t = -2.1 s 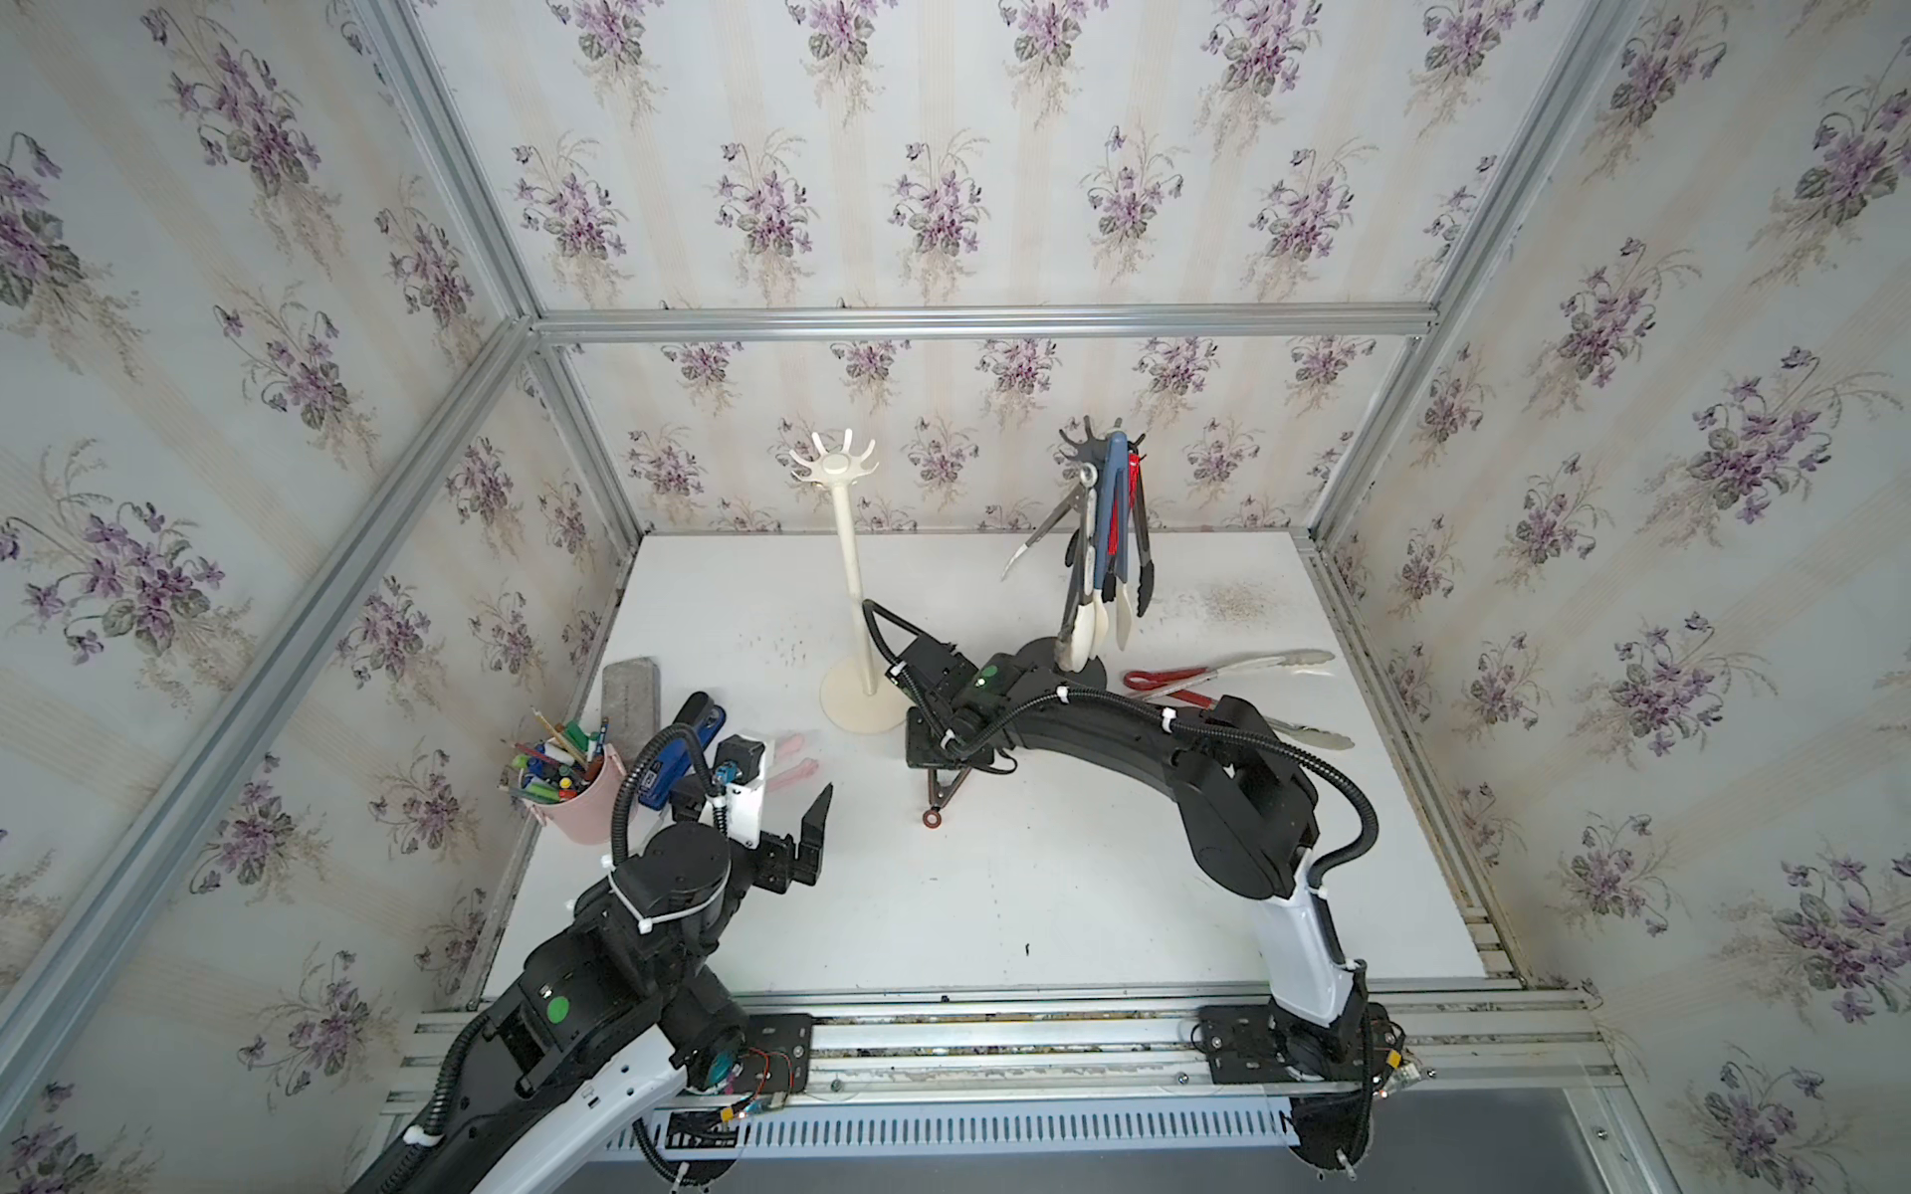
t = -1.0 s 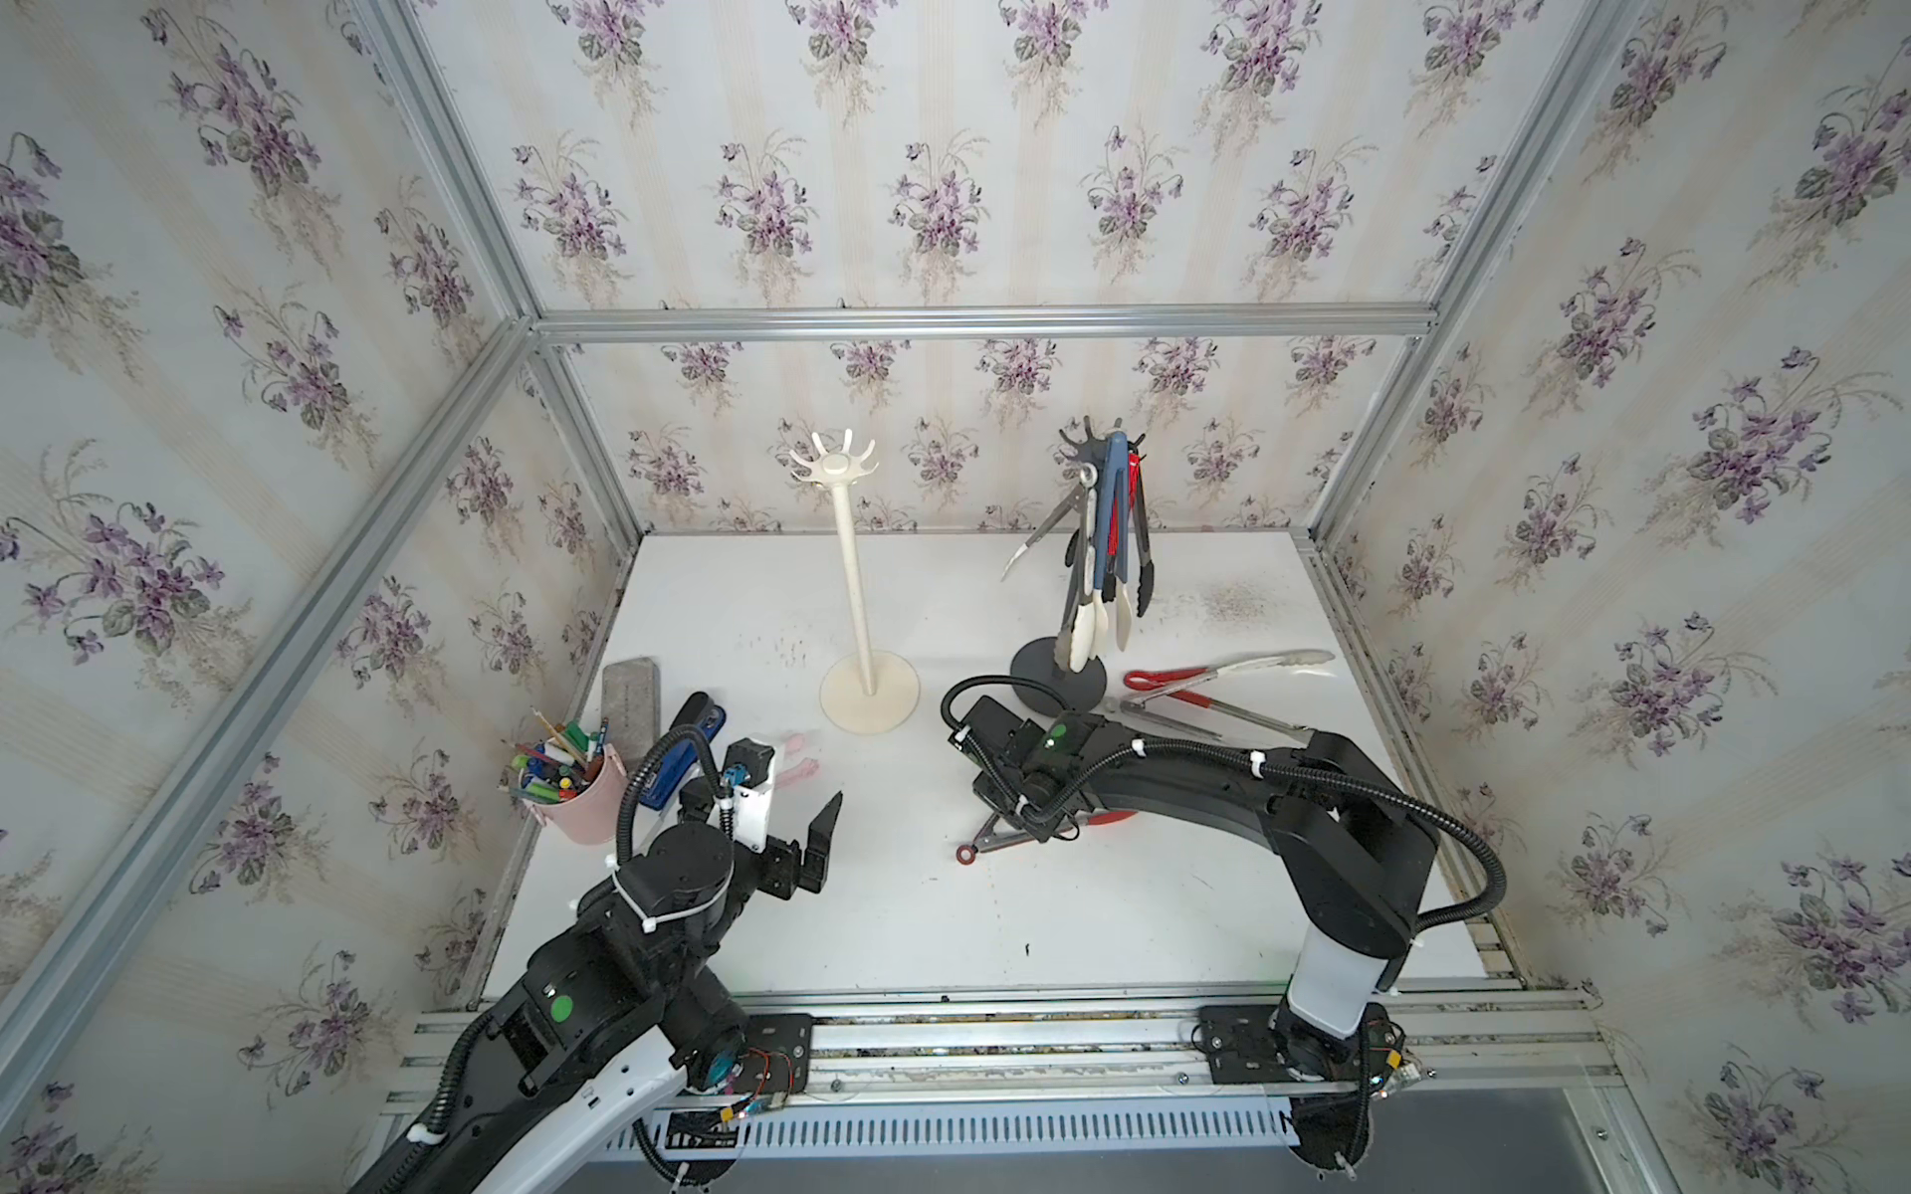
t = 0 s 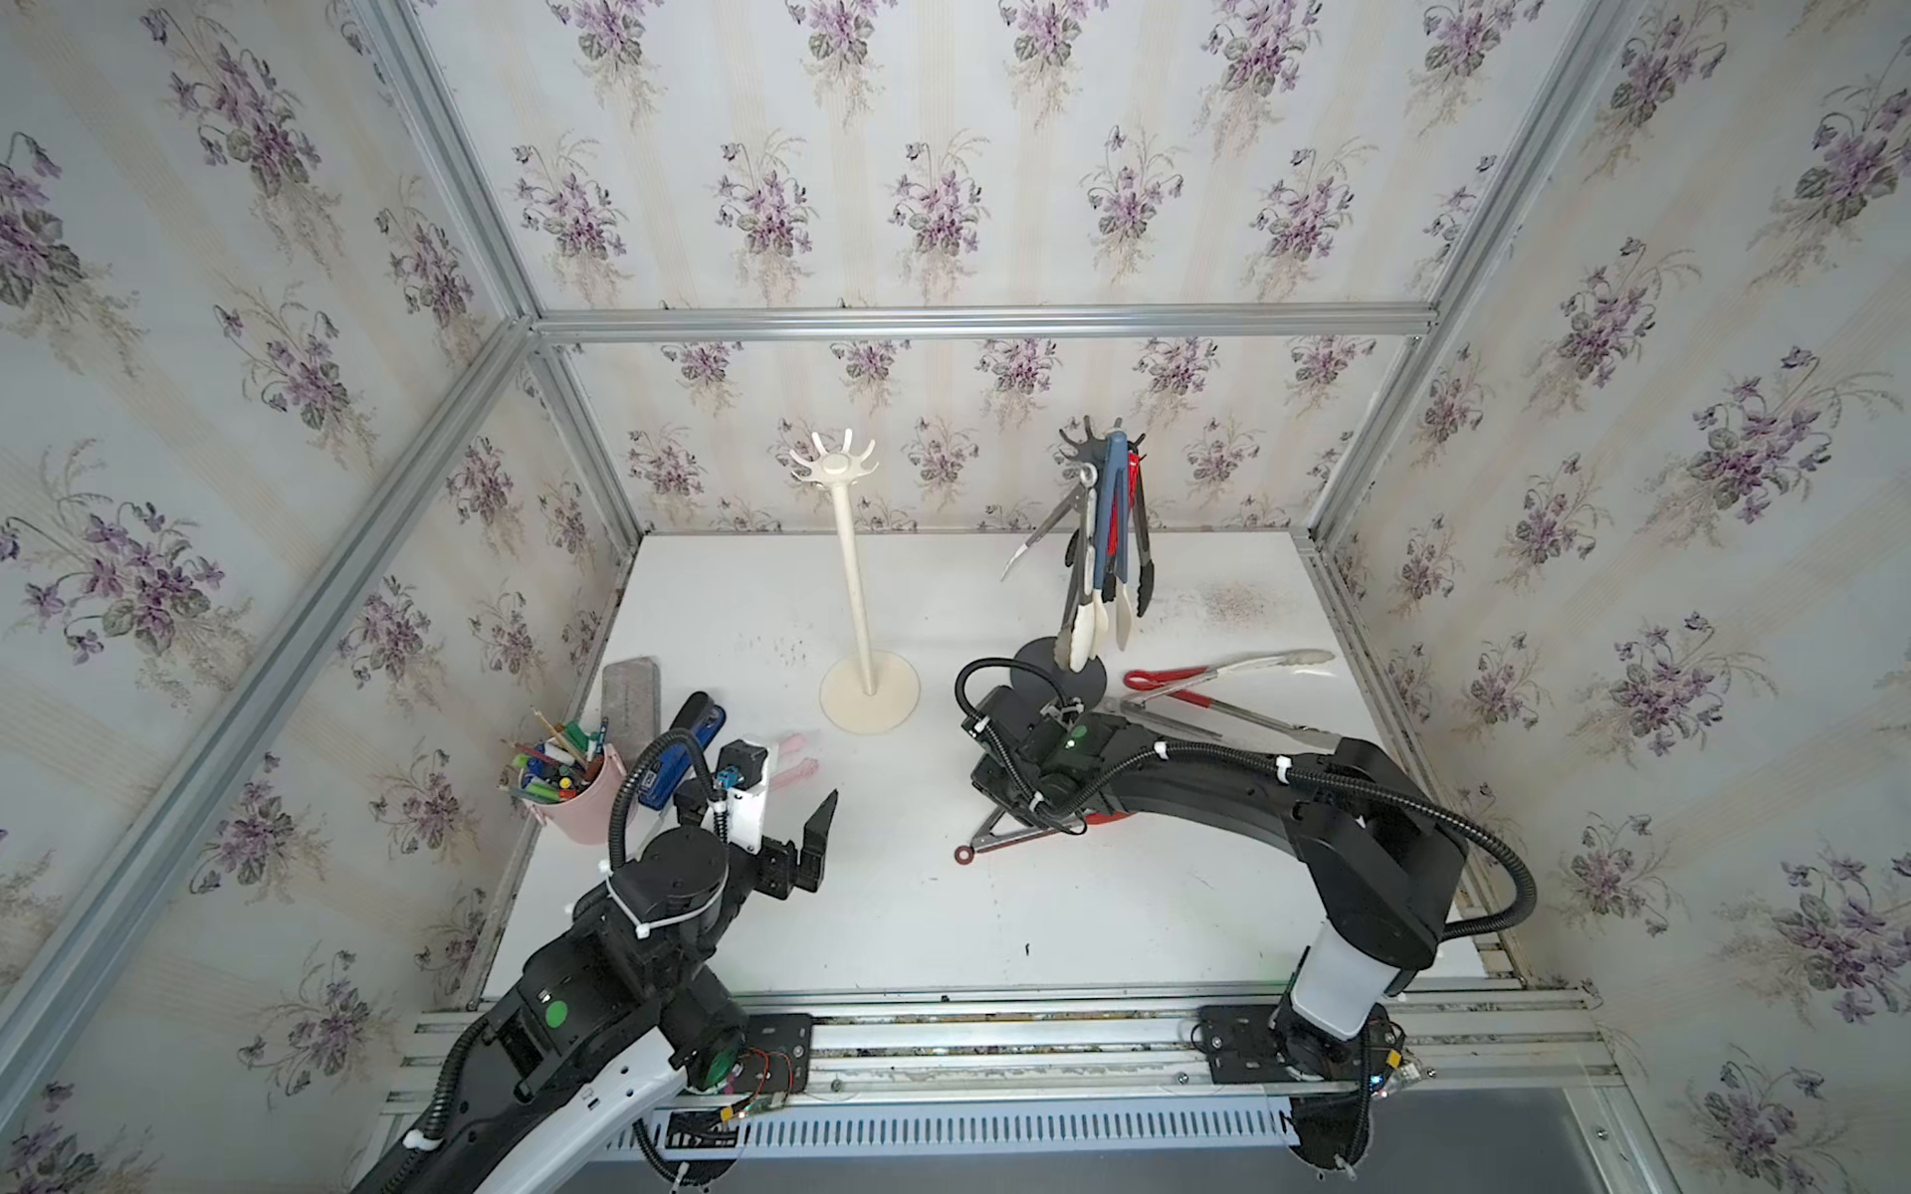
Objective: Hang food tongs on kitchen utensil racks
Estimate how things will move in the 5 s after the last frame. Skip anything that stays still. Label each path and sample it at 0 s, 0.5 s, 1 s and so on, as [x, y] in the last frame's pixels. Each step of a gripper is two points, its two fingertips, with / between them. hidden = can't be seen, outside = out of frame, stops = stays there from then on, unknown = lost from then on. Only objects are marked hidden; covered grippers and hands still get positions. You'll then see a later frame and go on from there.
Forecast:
red-tipped steel tongs: [1045, 812] [1047, 812] [1051, 812] [1053, 812] [1055, 812] [1057, 815] [1063, 818] [1041, 784] [1005, 743] [982, 685] [960, 626]
robot's right gripper: [985, 777]/[1011, 796] [967, 795]/[1006, 787] [973, 835]/[995, 801] [1018, 851]/[1027, 811] [1049, 848]/[1054, 809] [1052, 844]/[1056, 818] [1048, 831]/[1049, 826] [1023, 797]/[1025, 792] [988, 762]/[990, 756] [948, 694]/[950, 688] [923, 645]/[925, 639]

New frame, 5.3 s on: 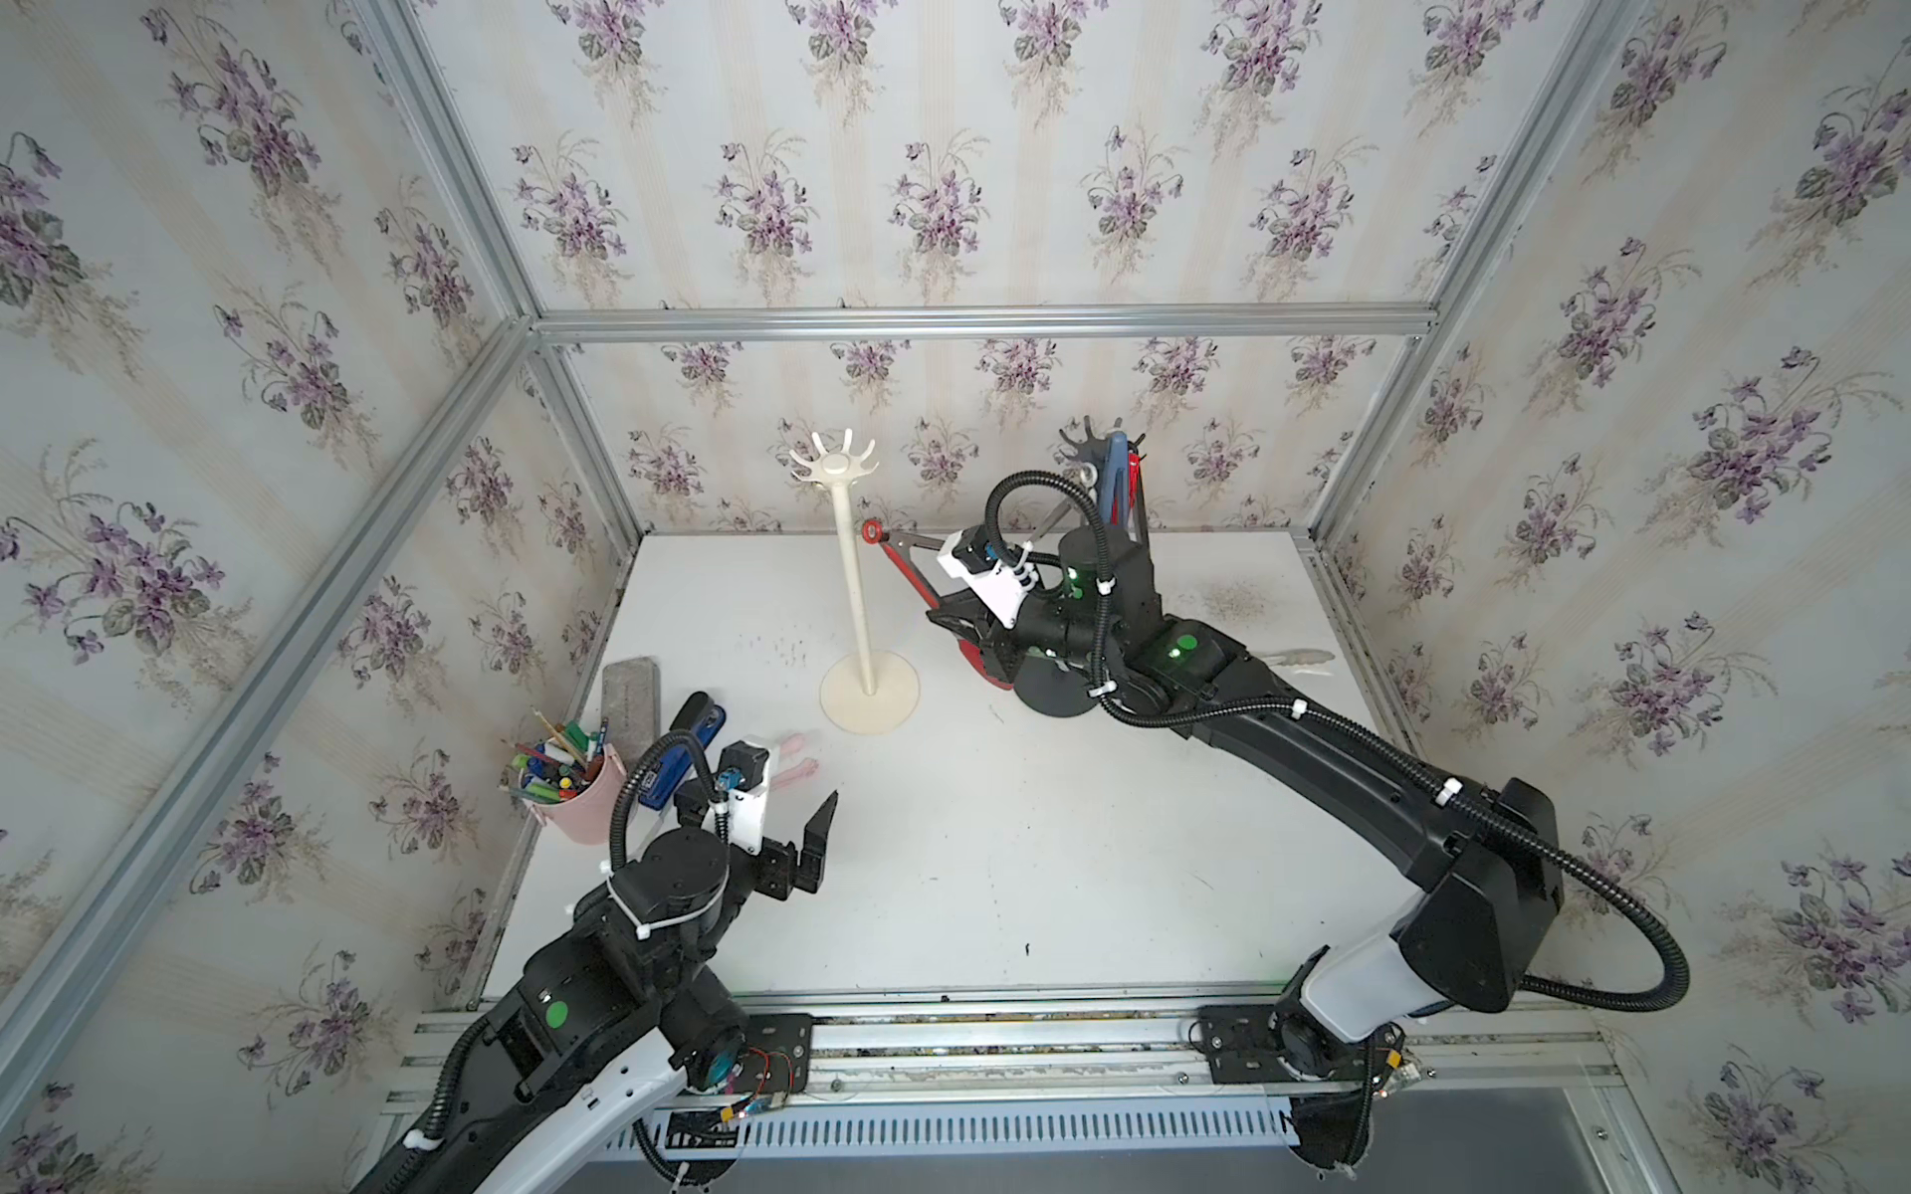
red-tipped steel tongs: [947, 591] [941, 560] [931, 547] [930, 546] [933, 546] [937, 548] [940, 550] [938, 555] [936, 559] [926, 563] [911, 565]
robot's right gripper: [933, 610]/[935, 605] [927, 571]/[930, 566] [912, 551]/[915, 547] [912, 557]/[915, 553] [917, 557]/[920, 553] [920, 559]/[924, 556] [925, 553]/[929, 550] [918, 559]/[922, 556] [919, 570]/[922, 567] [918, 571]/[922, 567] [910, 569]/[927, 551]

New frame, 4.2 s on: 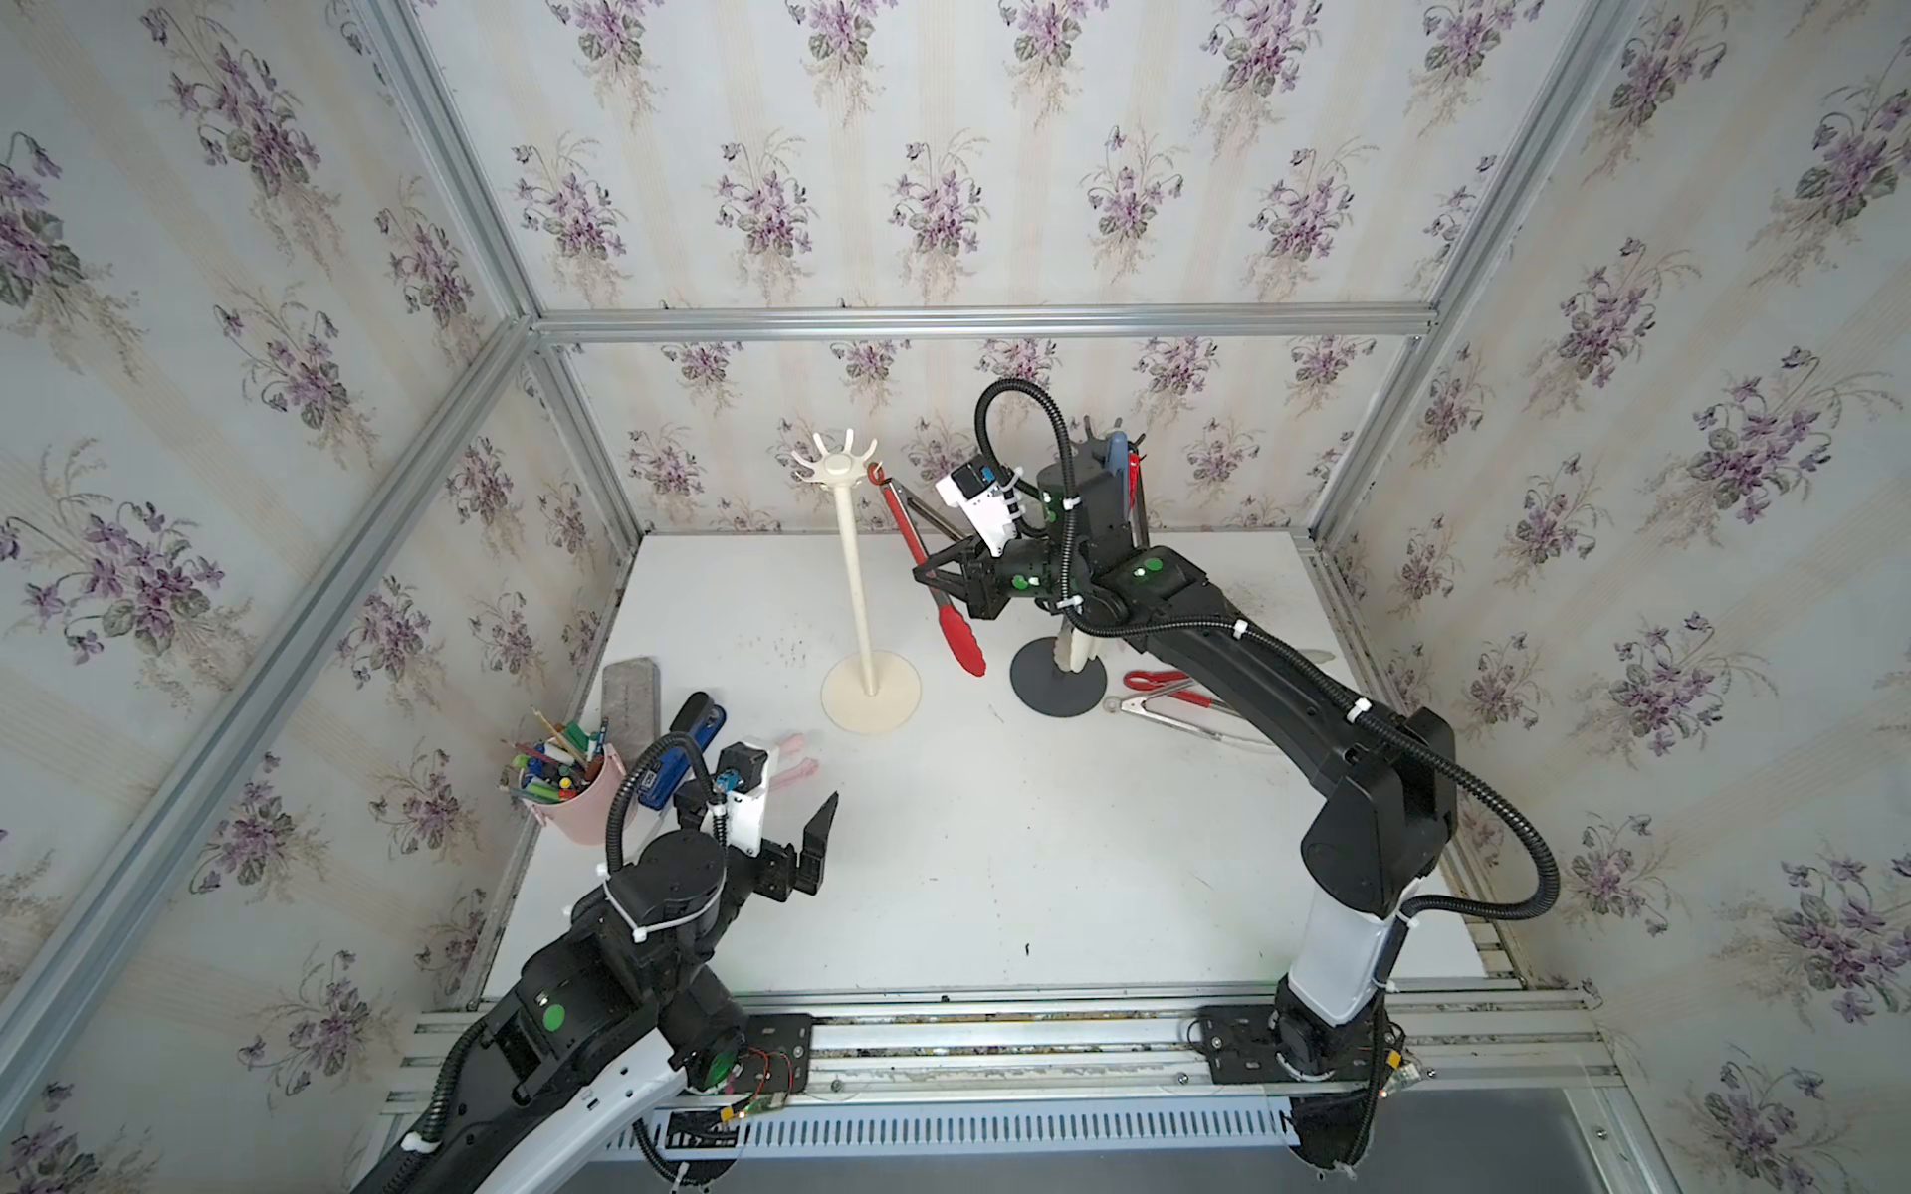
red-tipped steel tongs: [935, 561] [920, 563] [905, 566] [860, 558] [908, 570] [878, 564] [863, 559] [898, 563] [886, 564] [871, 562] [900, 564]
robot's left gripper: [751, 767]/[837, 798] [753, 767]/[838, 797] [755, 765]/[842, 791] [748, 780]/[835, 793] [727, 795]/[810, 776] [737, 803]/[813, 766] [736, 811]/[802, 760] [726, 808]/[780, 745] [732, 805]/[777, 746] [743, 793]/[775, 755] [759, 797]/[779, 774]
robot's right gripper: [919, 571]/[922, 568] [914, 571]/[924, 561] [912, 561]/[930, 541] [915, 564]/[938, 537] [931, 590]/[959, 553] [977, 643]/[1008, 594] [1005, 711]/[1039, 634] [1010, 737]/[1040, 659] stops

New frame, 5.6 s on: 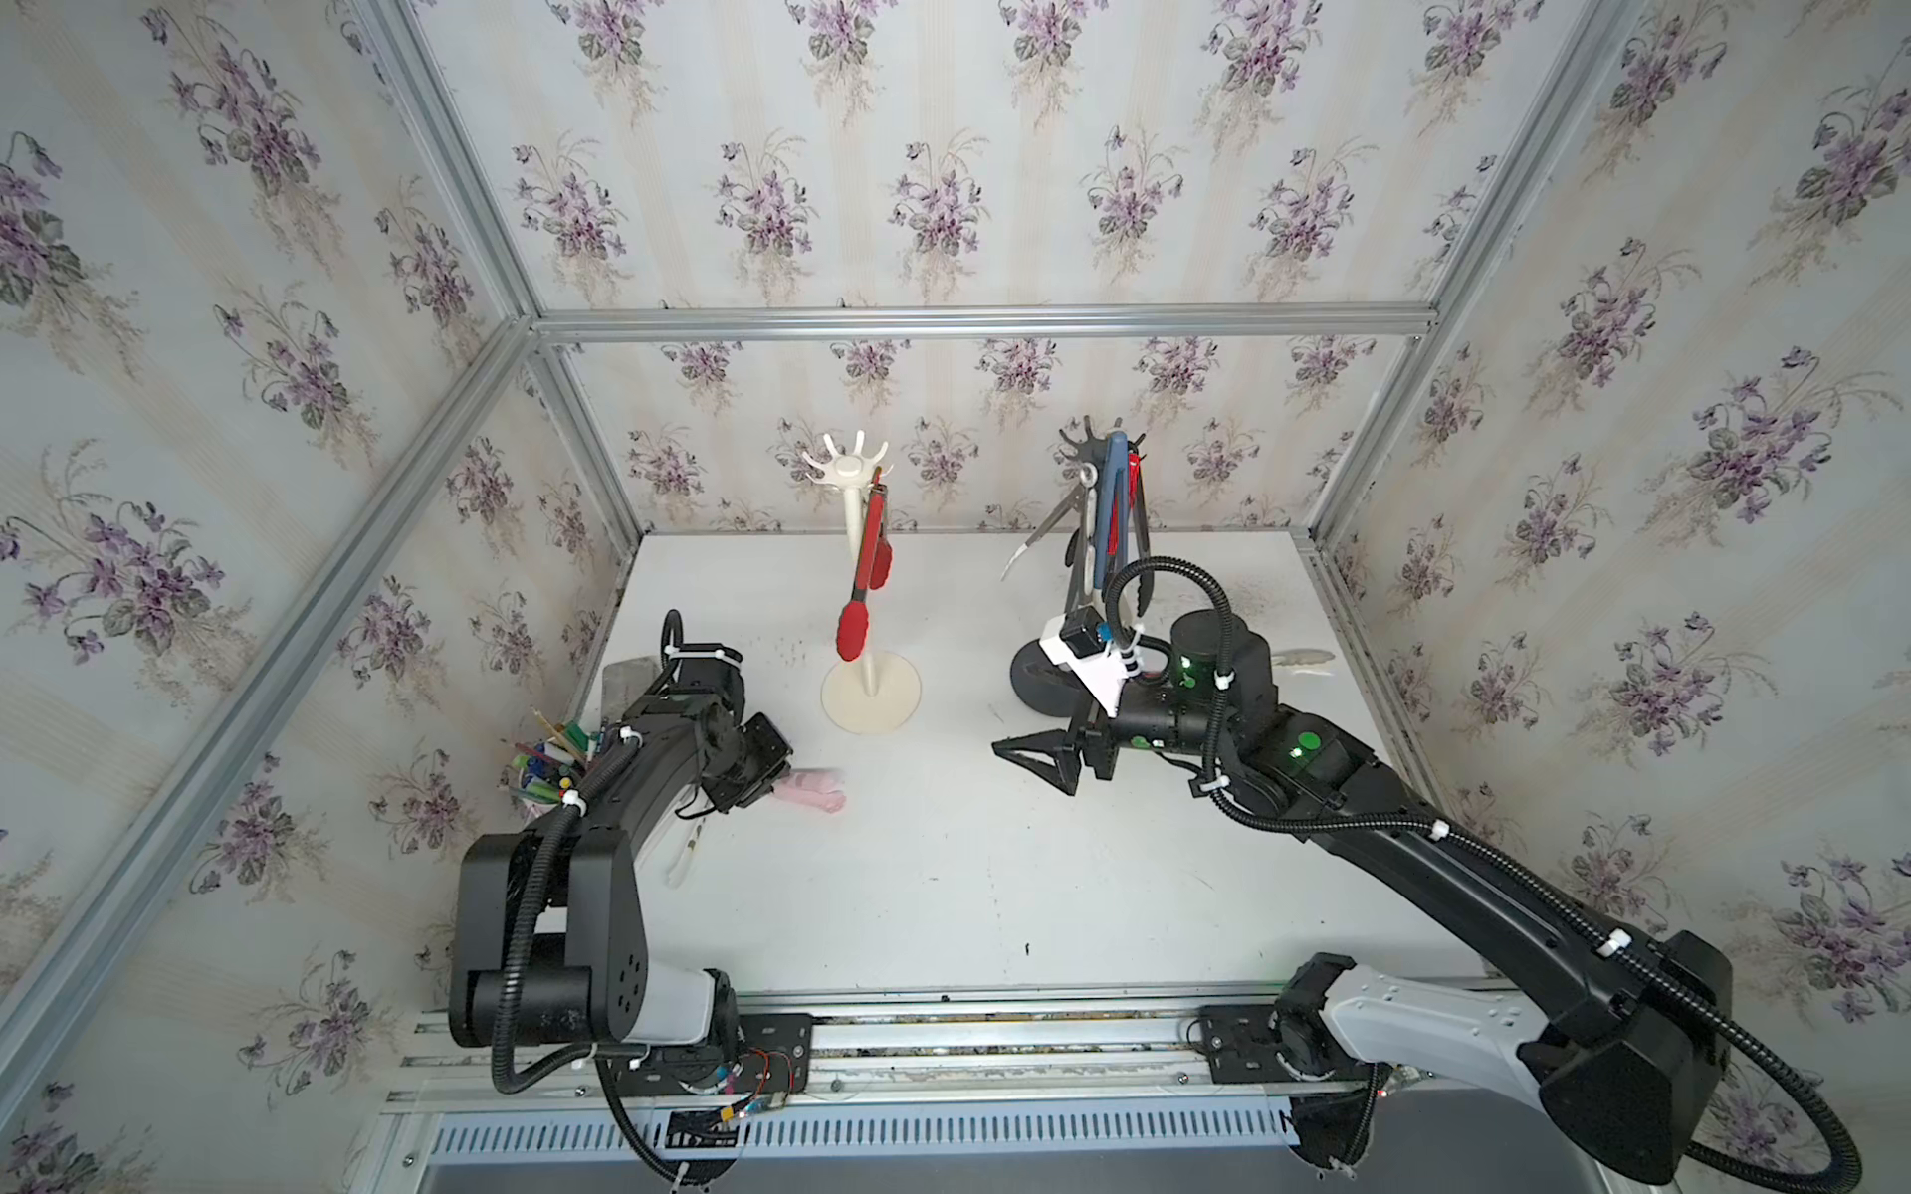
pink-tipped steel tongs: [764, 776] [767, 774] [767, 773] [767, 773] [770, 773] [789, 773] [805, 770] [809, 763] [812, 758] stops
robot's left gripper: [772, 786]/[787, 772] [794, 763]/[805, 754] [793, 782]/[821, 755] [786, 792]/[813, 757] [789, 793]/[810, 767] [811, 780]/[825, 765] [803, 798]/[816, 791] [806, 767]/[813, 765] [776, 802]/[804, 792] [781, 797]/[806, 791] [805, 791]/[809, 790]

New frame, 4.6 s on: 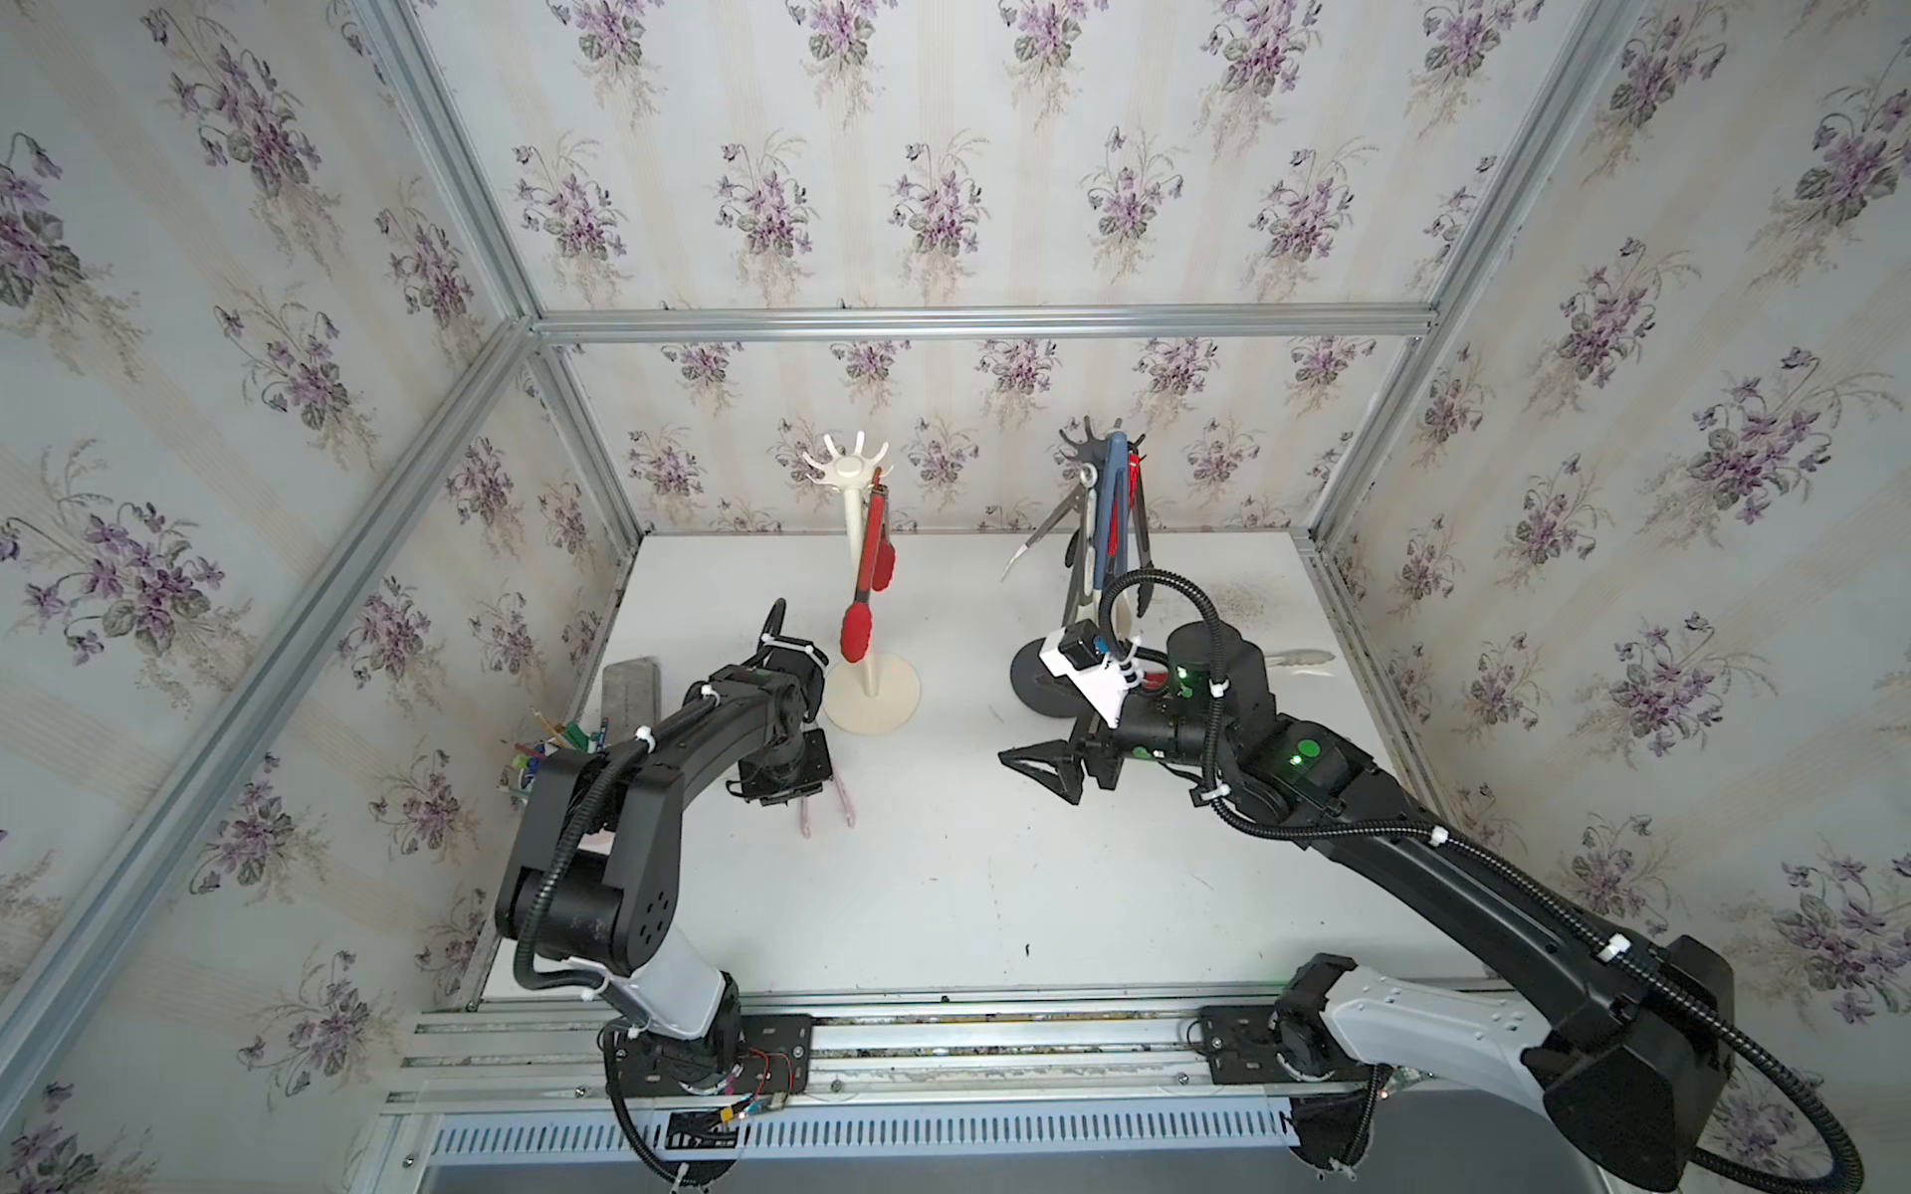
pink-tipped steel tongs: [812, 758] [818, 743] [821, 707] [815, 722] [804, 736] [809, 708] [806, 710] [799, 731] [794, 743] [791, 734] [787, 696]
cream-tipped tongs: hidden hidden hidden hidden hidden hidden hidden hidden [794, 746] [804, 740] [835, 718]
robot's left gripper: [786, 798]/[808, 792] [807, 788]/[811, 787] [817, 744]/[821, 743] [808, 760]/[812, 757] [810, 764]/[813, 761] [819, 735]/[822, 732] [817, 737]/[820, 734] [812, 760]/[815, 757] [809, 775]/[812, 772] [802, 767]/[805, 765] [792, 718]/[796, 716]

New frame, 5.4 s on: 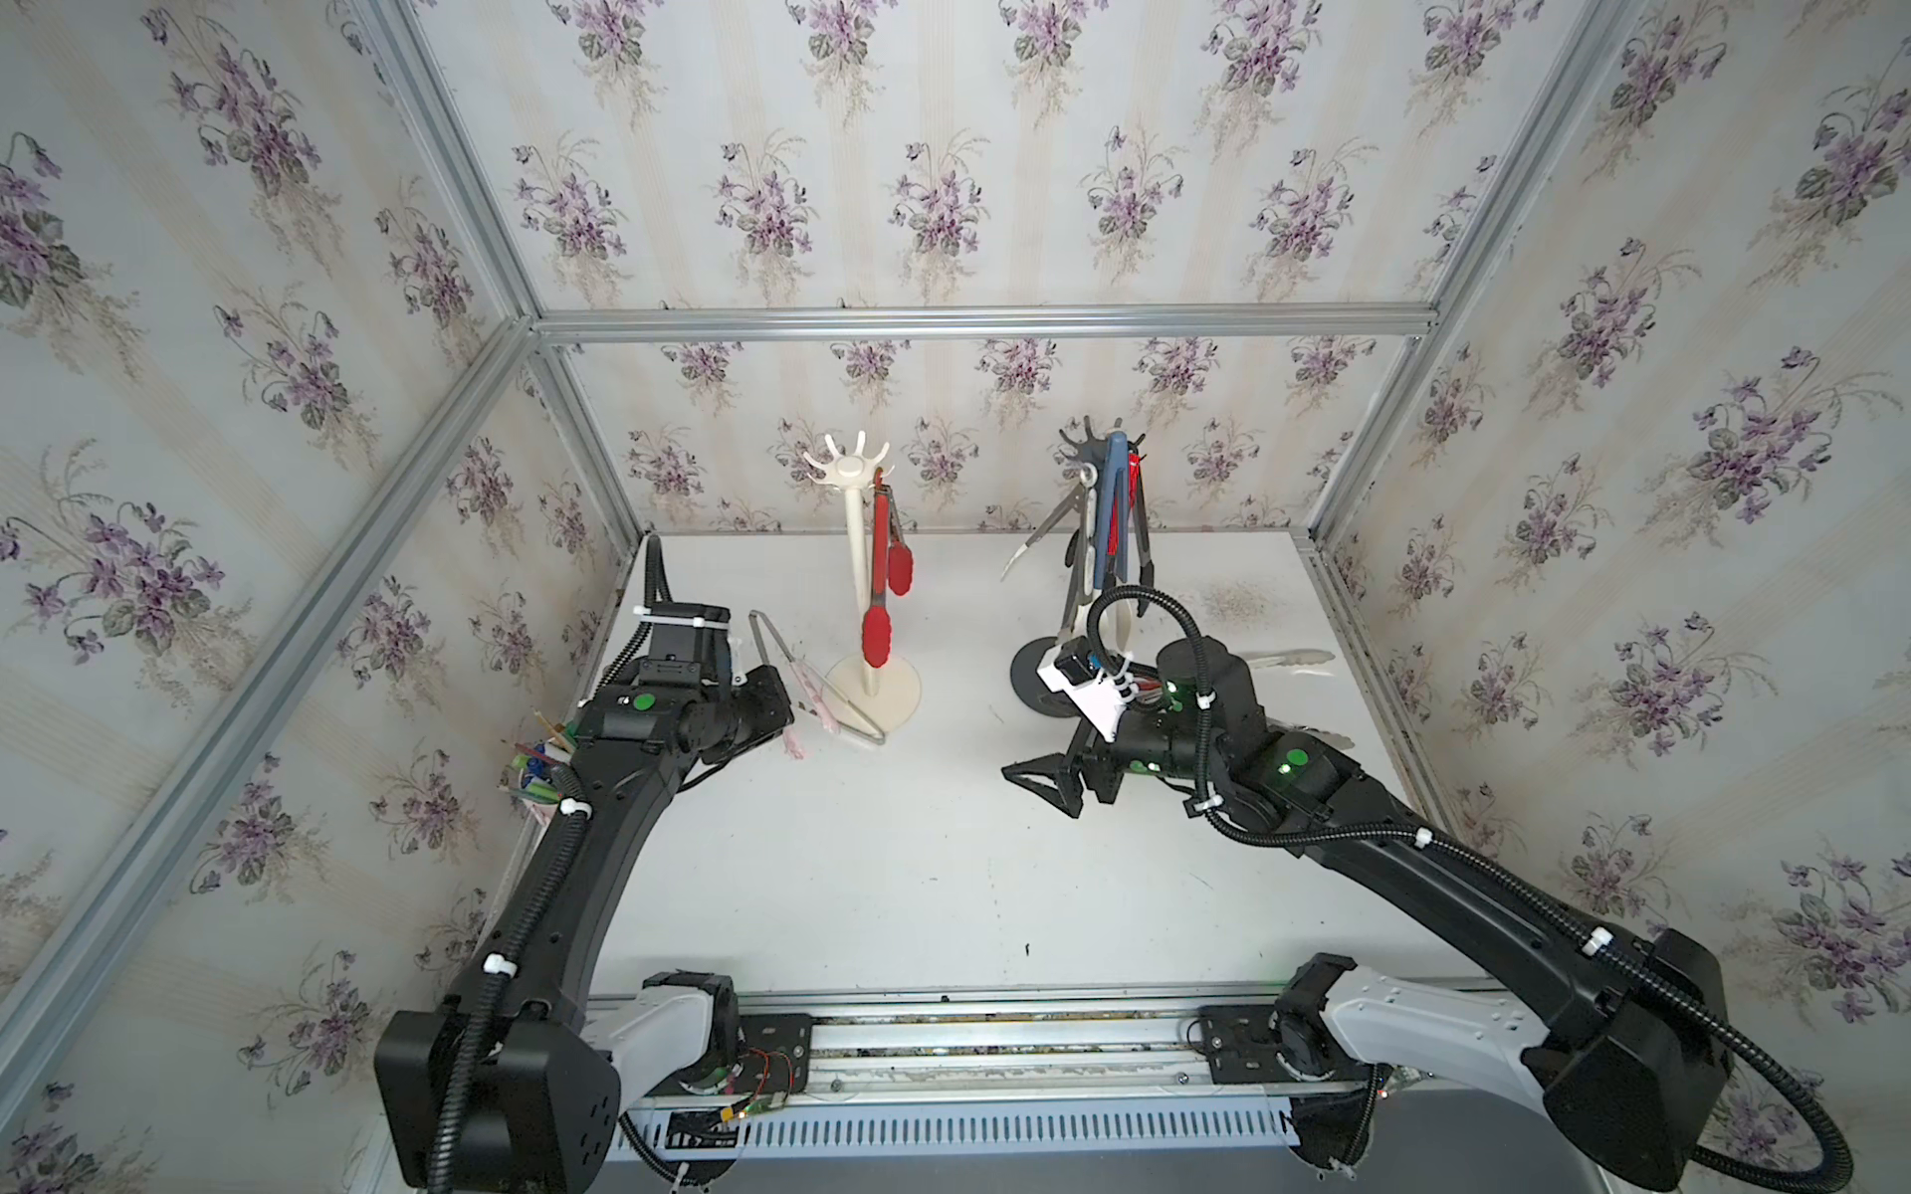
pink-tipped steel tongs: [779, 678] [773, 651] [773, 636] [766, 621] [783, 611] [806, 600] [818, 589] [823, 581] [833, 573] stops
robot's left gripper: [782, 713]/[786, 711] [767, 689]/[771, 688] [759, 670]/[763, 670] [751, 659]/[756, 660] [762, 638]/[767, 639] [787, 624]/[792, 626] [800, 613]/[805, 614] [804, 600]/[809, 601] stops

